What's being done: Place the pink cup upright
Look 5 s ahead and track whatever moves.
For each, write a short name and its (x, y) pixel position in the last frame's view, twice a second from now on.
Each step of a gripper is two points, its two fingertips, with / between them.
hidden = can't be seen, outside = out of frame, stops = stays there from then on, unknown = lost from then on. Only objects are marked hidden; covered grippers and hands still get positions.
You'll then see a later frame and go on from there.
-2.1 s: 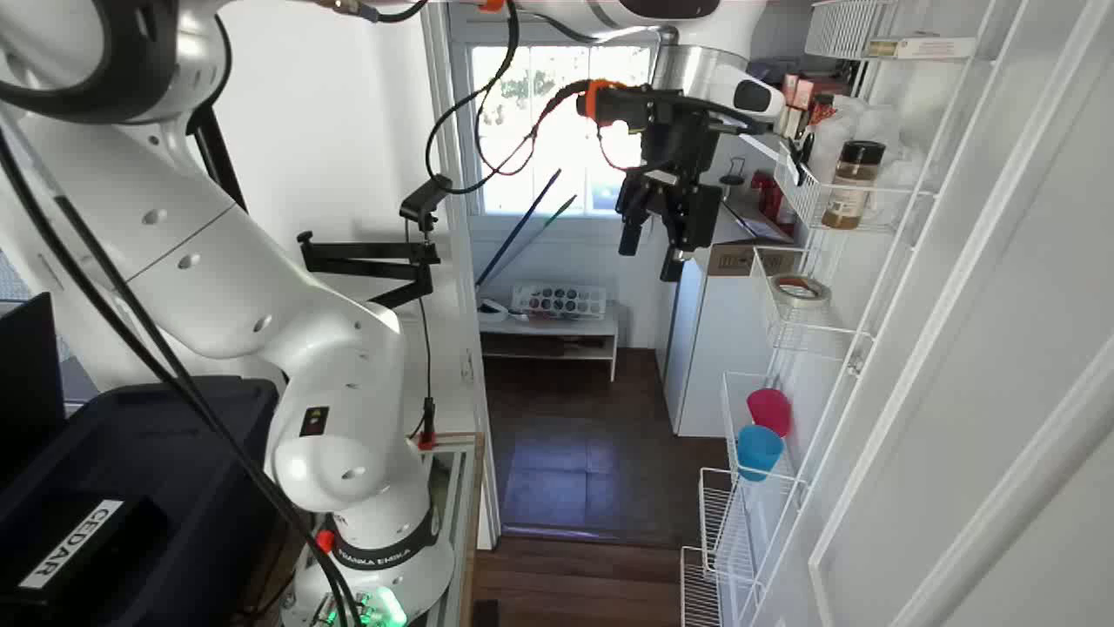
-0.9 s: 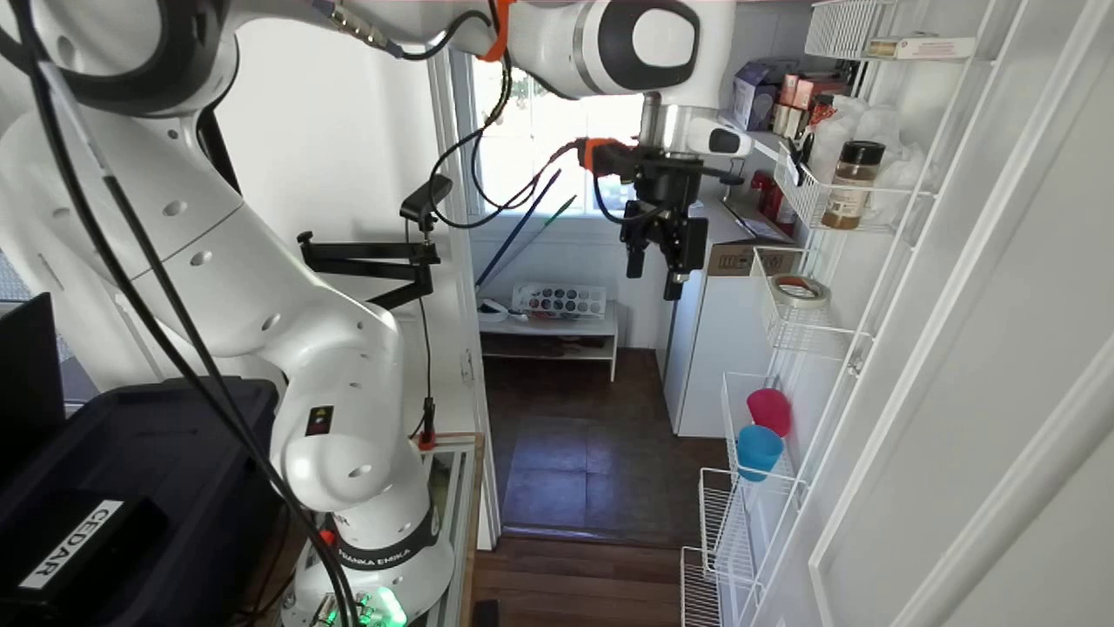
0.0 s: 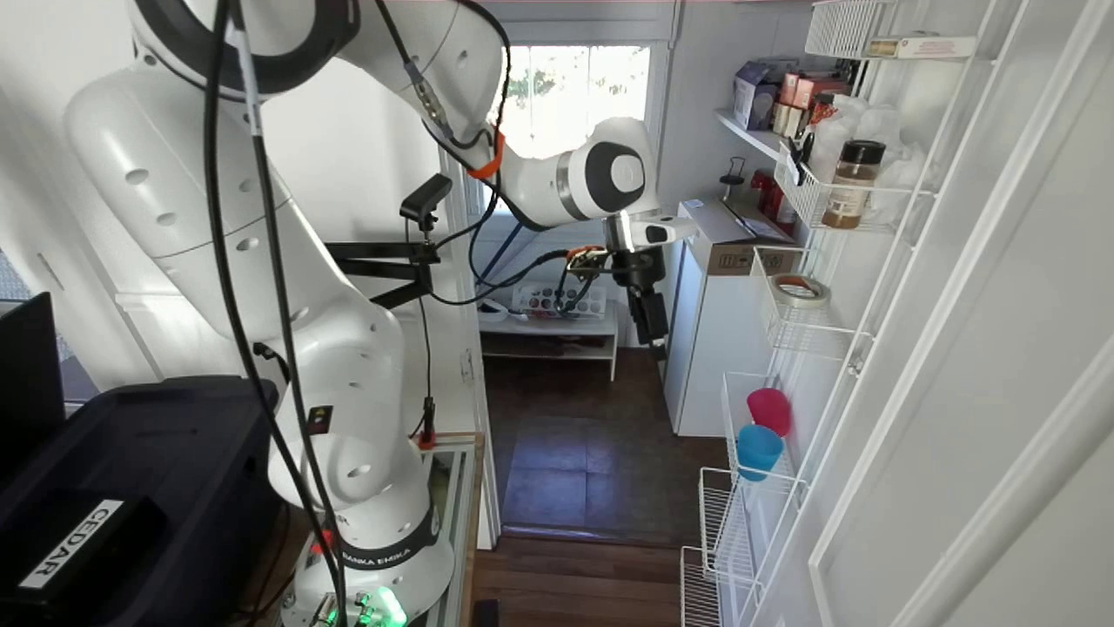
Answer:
gripper: (661, 358)/(648, 343) (662, 366)/(650, 350) (664, 365)/(652, 350) (673, 375)/(662, 361) (690, 391)/(682, 378) (707, 397)/(699, 384) (711, 400)/(704, 387) (725, 397)/(719, 385) (738, 395)/(734, 384) (747, 397)/(746, 384) (753, 401)/(752, 389)

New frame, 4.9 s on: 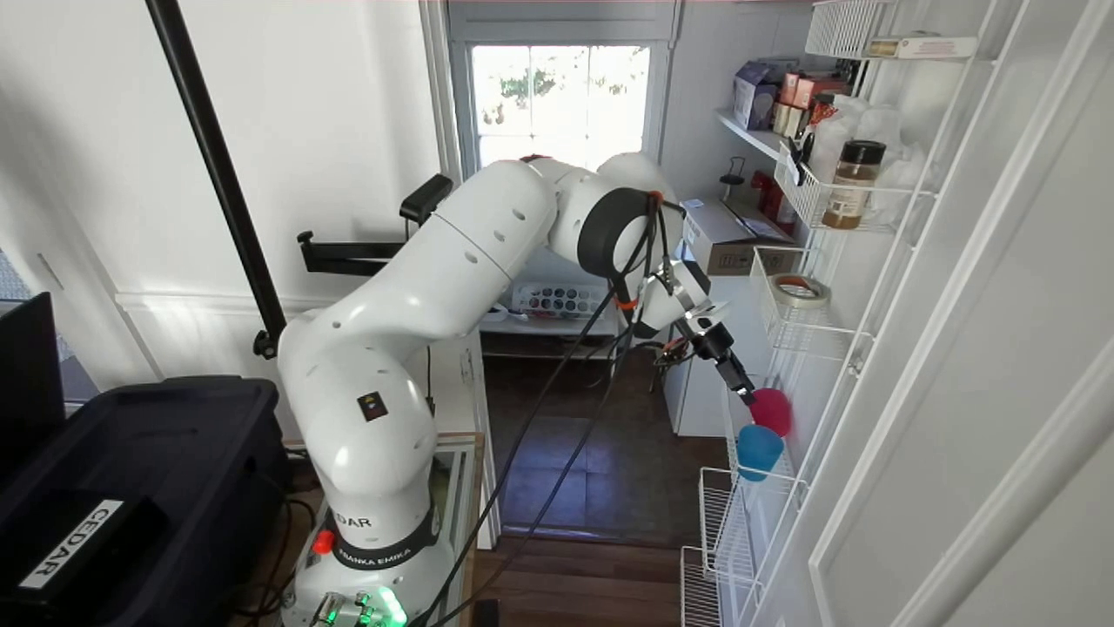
gripper: (752, 400)/(751, 388) (755, 402)/(756, 391) (761, 406)/(762, 400) (765, 406)/(765, 405) (767, 400)/(767, 399) (758, 402)/(758, 401) (750, 413)/(751, 412) stops

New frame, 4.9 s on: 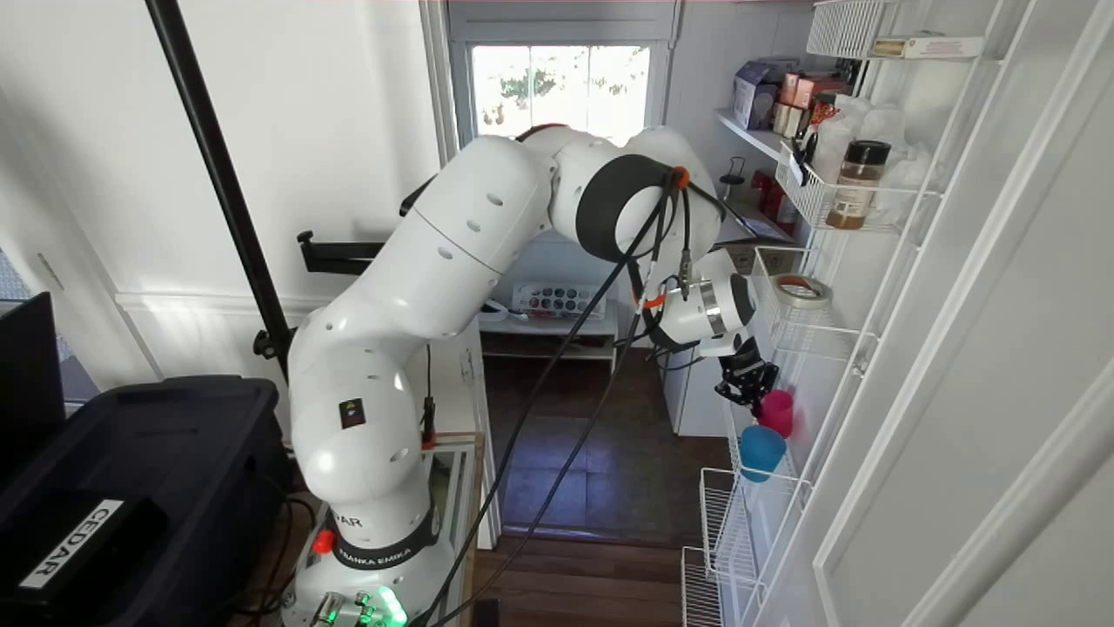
gripper: (758, 414)/(759, 413) (748, 421)/(765, 413) (753, 420)/(763, 415) (754, 416)/(756, 415) (750, 414)/(752, 413) (739, 417)/(760, 406) (728, 410)/(759, 389) (721, 410)/(743, 388) (723, 386)/(736, 366) (705, 370)/(720, 350) (686, 359)/(701, 341)

